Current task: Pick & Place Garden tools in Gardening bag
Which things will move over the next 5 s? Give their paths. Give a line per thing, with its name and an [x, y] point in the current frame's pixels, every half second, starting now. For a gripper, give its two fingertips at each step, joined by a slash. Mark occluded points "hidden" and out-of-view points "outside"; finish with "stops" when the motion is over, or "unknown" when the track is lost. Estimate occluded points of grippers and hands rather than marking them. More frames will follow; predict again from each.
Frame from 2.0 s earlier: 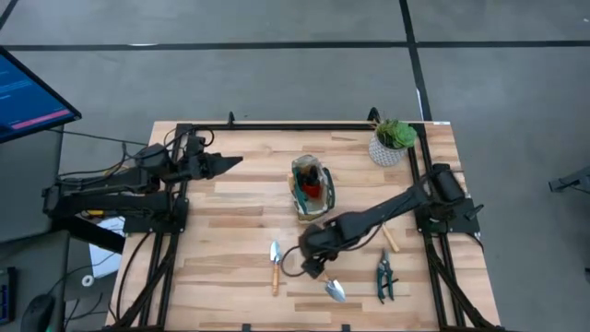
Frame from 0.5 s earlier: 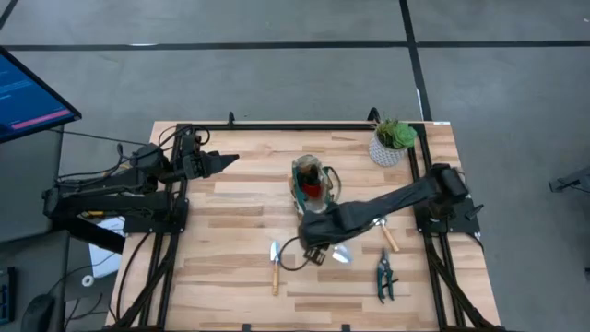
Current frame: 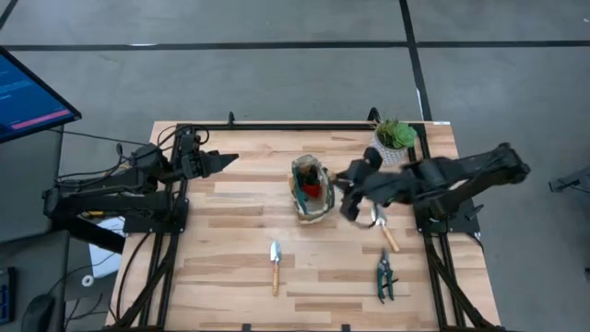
wide trowel with wooden handle: [337, 184] [355, 182] [351, 183] [342, 187] [335, 191] [330, 195] [330, 200] stops
robot's left gripper: [237, 155]/[234, 156] [235, 147]/[233, 147] [232, 138]/[230, 138] [231, 137]/[229, 137] [231, 137]/[229, 136] [230, 136]/[228, 136] [233, 138]/[232, 138] [256, 169]/[254, 171] [266, 227]/[266, 230] [262, 267]/[265, 268] [260, 256]/[263, 256]
robot's right gripper: [333, 181]/[335, 177] [354, 173]/[355, 170] [353, 176]/[354, 173] [342, 182]/[342, 179] [338, 178]/[339, 175] [330, 185]/[331, 182] [327, 190]/[328, 186] [321, 202]/[323, 188] [323, 210]/[325, 194] [344, 219]/[345, 202] [364, 213]/[366, 196]

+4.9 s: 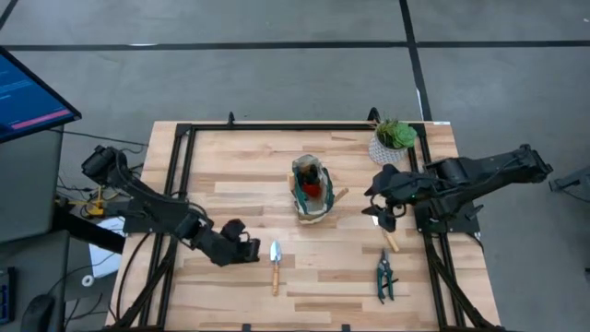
narrow trowel with wooden handle: [276, 267] [276, 267] [276, 267] [276, 267] [276, 267] [278, 267] [277, 266] [272, 264] [258, 251] [256, 228] [270, 190]
robot's left gripper: [256, 259]/[259, 259] [271, 248]/[272, 248] [275, 246]/[278, 246] [267, 262]/[279, 264] [269, 260]/[280, 260] [276, 272]/[288, 272] [277, 269]/[285, 269] [266, 266]/[272, 267] [249, 249]/[252, 250] [250, 243]/[251, 243] [269, 185]/[270, 185]
robot's right gripper: [362, 211]/[365, 195] [368, 218]/[369, 201] [369, 218]/[370, 201] [368, 218]/[371, 201] [368, 217]/[371, 200] [370, 218]/[373, 201] [371, 220]/[373, 204] [371, 220]/[373, 203] [370, 219]/[372, 203] [370, 220]/[372, 203] [365, 216]/[367, 199]

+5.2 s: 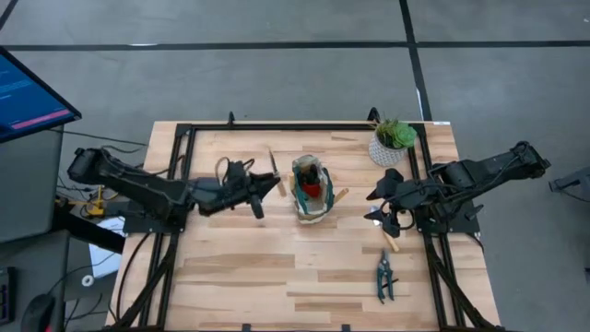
narrow trowel with wooden handle: [277, 172] [285, 181] [292, 189] [294, 188] [295, 187] [295, 184] [293, 188] [293, 188] [295, 189] [297, 192] [298, 193]
robot's left gripper: [279, 176]/[279, 177] [290, 188]/[290, 189] [297, 194]/[297, 194] [297, 190]/[297, 190] [298, 195]/[298, 195] [297, 184]/[297, 185] [295, 191]/[295, 191] [295, 191]/[296, 191] [296, 191]/[296, 192] [302, 192]/[302, 193] [302, 191]/[302, 191]
robot's right gripper: [364, 216]/[366, 199] [359, 214]/[362, 198] [355, 213]/[358, 197] stops

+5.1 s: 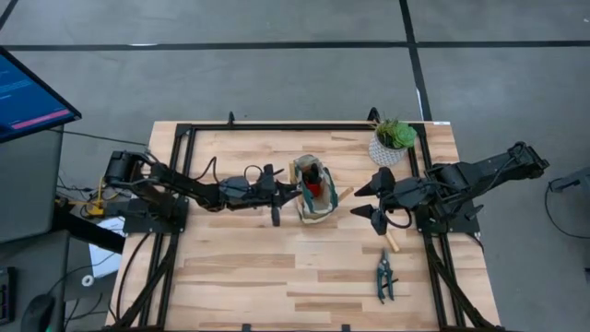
robot's right gripper: [351, 210]/[355, 195] [351, 210]/[355, 195] [351, 210]/[355, 195] [342, 195]/[350, 183] [315, 203]/[325, 192] [313, 206]/[322, 196] [317, 199]/[317, 199] stops

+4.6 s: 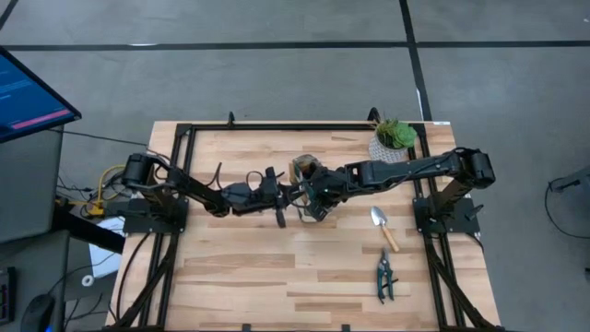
robot's left gripper: [305, 191]/[305, 191] [305, 191]/[305, 191] [305, 191]/[305, 191] [305, 199]/[305, 200] [304, 206]/[304, 206] [303, 206]/[304, 209] [297, 200]/[300, 210] [288, 193]/[290, 202] [270, 188]/[270, 189] [279, 194]/[279, 194] [284, 190]/[285, 190]
robot's right gripper: [315, 198]/[315, 198] [315, 199]/[315, 199] [315, 200]/[315, 200] [315, 201]/[315, 201] [312, 199]/[312, 199] [311, 197]/[311, 197] [311, 193]/[311, 193] [327, 169]/[327, 169] [357, 176]/[357, 176] [350, 185]/[350, 185] [349, 187]/[349, 187]

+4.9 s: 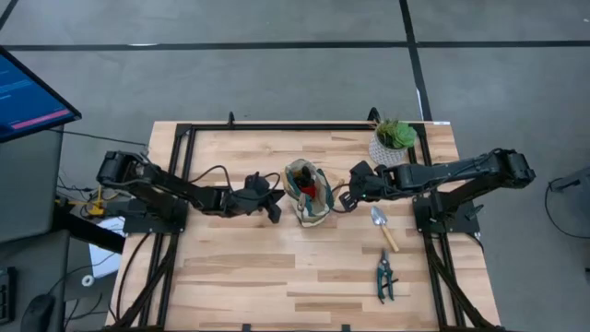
wide trowel with wooden handle: [332, 196] [333, 197] [333, 197] [334, 197] [334, 197] [332, 198] [321, 202] [315, 205] stops
narrow trowel with wooden handle: [294, 200] [294, 199] [295, 199] [295, 198] [295, 198] [294, 199] [286, 200] stops
robot's left gripper: [285, 192]/[285, 192] [285, 183]/[285, 183] [286, 178]/[286, 178] [277, 178]/[277, 178] [272, 196]/[272, 196] [270, 200]/[270, 200] [270, 200]/[270, 200] [270, 200]/[270, 200] [271, 204]/[271, 204] [269, 210]/[269, 211] [270, 218]/[270, 218]
robot's right gripper: [349, 187]/[349, 187] [355, 191]/[355, 191] [382, 212]/[388, 208] [380, 228]/[390, 222] [352, 216]/[357, 211] [337, 193]/[338, 192] [323, 208]/[323, 208] [334, 206]/[334, 206] [385, 214]/[381, 207] [394, 223]/[400, 212] [392, 240]/[397, 232]

